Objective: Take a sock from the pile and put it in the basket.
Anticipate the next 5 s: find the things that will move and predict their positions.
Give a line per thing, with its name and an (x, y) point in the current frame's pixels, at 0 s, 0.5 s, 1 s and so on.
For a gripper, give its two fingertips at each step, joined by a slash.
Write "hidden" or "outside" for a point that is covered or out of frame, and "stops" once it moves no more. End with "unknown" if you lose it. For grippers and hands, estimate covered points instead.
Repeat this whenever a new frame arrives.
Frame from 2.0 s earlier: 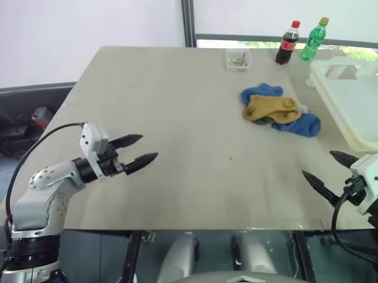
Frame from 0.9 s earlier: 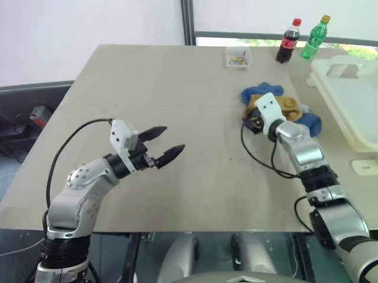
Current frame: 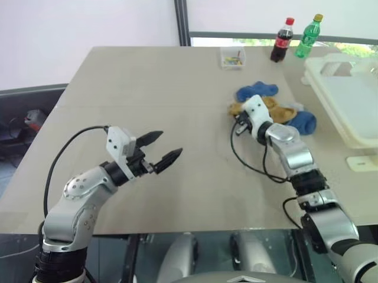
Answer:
mustard yellow sock: (253, 107) (214, 147) (216, 150) (216, 152) (214, 159) (218, 159) (223, 158) (224, 158) (220, 157) (170, 126) (187, 140)
left gripper: (163, 131)/(182, 149) (161, 137)/(180, 152) (168, 146)/(185, 160) (188, 156)/(200, 166) (184, 160)/(187, 164) (183, 159)/(187, 166) (189, 159)/(191, 162) (192, 155)/(197, 162) (191, 155)/(194, 159) (159, 119)/(160, 122) (190, 129)/(193, 133)
right gripper: (237, 115)/(243, 110) (198, 157)/(204, 151) (210, 152)/(222, 137) (234, 139)/(240, 135) (243, 155)/(246, 153) (249, 161)/(253, 156) (252, 169)/(259, 159) (251, 173)/(267, 151) (252, 179)/(270, 152) (253, 185)/(270, 157) (254, 179)/(272, 156)

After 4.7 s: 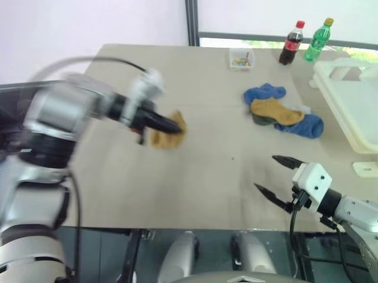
mustard yellow sock: (169, 131) (199, 146) (230, 160) (241, 166) (249, 171) stops
left gripper: (180, 128)/(181, 131) (197, 129)/(200, 135) (215, 131)/(219, 138) (216, 148)/(223, 157) (217, 156)/(224, 166) (200, 135)/(211, 147) (197, 127)/(209, 140) (194, 126)/(208, 138) stops
right gripper: (254, 183)/(272, 156) (254, 176)/(273, 157) (253, 169)/(274, 157) (262, 170)/(274, 163) (269, 172)/(280, 163) (266, 135)/(283, 121) (252, 116)/(267, 105) (252, 116)/(264, 105) (250, 115)/(263, 104) (244, 116)/(257, 105) (241, 113)/(249, 105)

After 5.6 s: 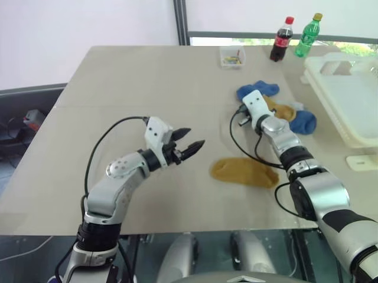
mustard yellow sock: (270, 108) (268, 110) (265, 111) (263, 113) (264, 113) (264, 114) (263, 113) (262, 114) (254, 117) (235, 127) (216, 136)
blue sock: (258, 91) (256, 92) (253, 93) (251, 94) (251, 94) (251, 94) (251, 94) (251, 94) (250, 96) (252, 96) (254, 97)
left gripper: (191, 129)/(205, 140) (193, 129)/(207, 141) (194, 130)/(208, 142) (196, 130)/(209, 142) (197, 131)/(211, 143) (198, 131)/(212, 143) (199, 132)/(212, 144) (197, 133)/(210, 145) (194, 133)/(207, 145) (184, 134)/(197, 142) (173, 135)/(187, 140)
right gripper: (243, 108)/(249, 104) (243, 111)/(251, 106) (243, 114)/(255, 108) (243, 117)/(263, 115) (258, 123)/(271, 119) (273, 130)/(279, 124) (270, 128)/(276, 123) (268, 127)/(273, 123) (259, 129)/(264, 125) (242, 140)/(247, 130) (225, 150)/(229, 135)

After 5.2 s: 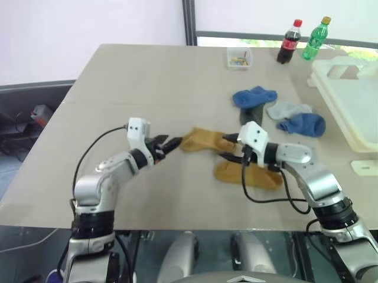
mustard yellow sock: (208, 140) (191, 123) (170, 101) (176, 102) (207, 134) (216, 139) (225, 135) (241, 156) (249, 169) stops
left gripper: (169, 136)/(182, 139) (169, 114)/(179, 116) (172, 88)/(177, 91) (193, 83)/(196, 87) (213, 111)/(221, 116) (196, 125)/(206, 131) (202, 126)/(207, 129) (218, 147)/(220, 149) (222, 166)/(224, 168) (222, 165)/(224, 167) (223, 165)/(228, 170)
right gripper: (219, 154)/(222, 137) (230, 149)/(236, 134) (241, 144)/(250, 131) (248, 139)/(260, 128) (250, 140)/(262, 130) (238, 144)/(245, 138) (245, 138)/(248, 135) (264, 160)/(266, 157) (273, 172)/(276, 170) (273, 173)/(276, 171) (274, 175)/(280, 169)

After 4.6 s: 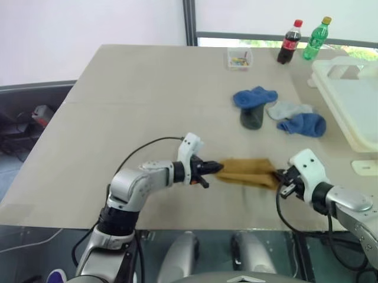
mustard yellow sock: (249, 173) (249, 173) (249, 173) (249, 173) (250, 174) (251, 174) (257, 174) (265, 172) (272, 174) (279, 176) (279, 177)
mustard yellow sock: (248, 169) (249, 170) (249, 172) (249, 172) (250, 173) (251, 173) (257, 172) (265, 171) (271, 172) (279, 175) (279, 176)
left gripper: (222, 165)/(224, 167) (222, 165)/(230, 171) (218, 162)/(232, 174) (211, 156)/(224, 170) (217, 160)/(230, 171) (223, 168)/(236, 180) (241, 171)/(251, 182) (265, 168)/(273, 176) (287, 175)/(293, 181) (290, 175)/(294, 181) (263, 169)/(272, 182)
right gripper: (273, 173)/(276, 171) (273, 176)/(282, 169) (270, 176)/(284, 165) (262, 166)/(265, 163) (261, 173)/(263, 171) (261, 180)/(263, 177) (261, 179)/(263, 177) (265, 182)/(267, 179) (269, 186)/(272, 182) (271, 184)/(278, 177) (270, 173)/(292, 153)

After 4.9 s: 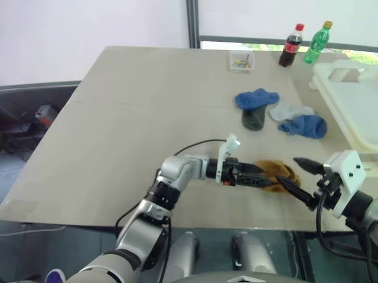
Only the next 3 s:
mustard yellow sock: (277, 176) (279, 178) (279, 180) (299, 148) (342, 85) (357, 93) (353, 97)
mustard yellow sock: (277, 175) (279, 177) (279, 179) (298, 147) (342, 84) (357, 91) (353, 96)
left gripper: (264, 171)/(274, 183) (245, 162)/(252, 181) (222, 154)/(227, 179) (226, 135)/(233, 162) (249, 107)/(262, 133) (255, 98)/(270, 122) (251, 98)/(266, 123)
right gripper: (275, 175)/(294, 159) (271, 176)/(289, 161) (272, 180)/(285, 171) (293, 149)/(301, 145) (338, 89)/(342, 84) (352, 94)/(359, 89) (346, 103)/(365, 94)

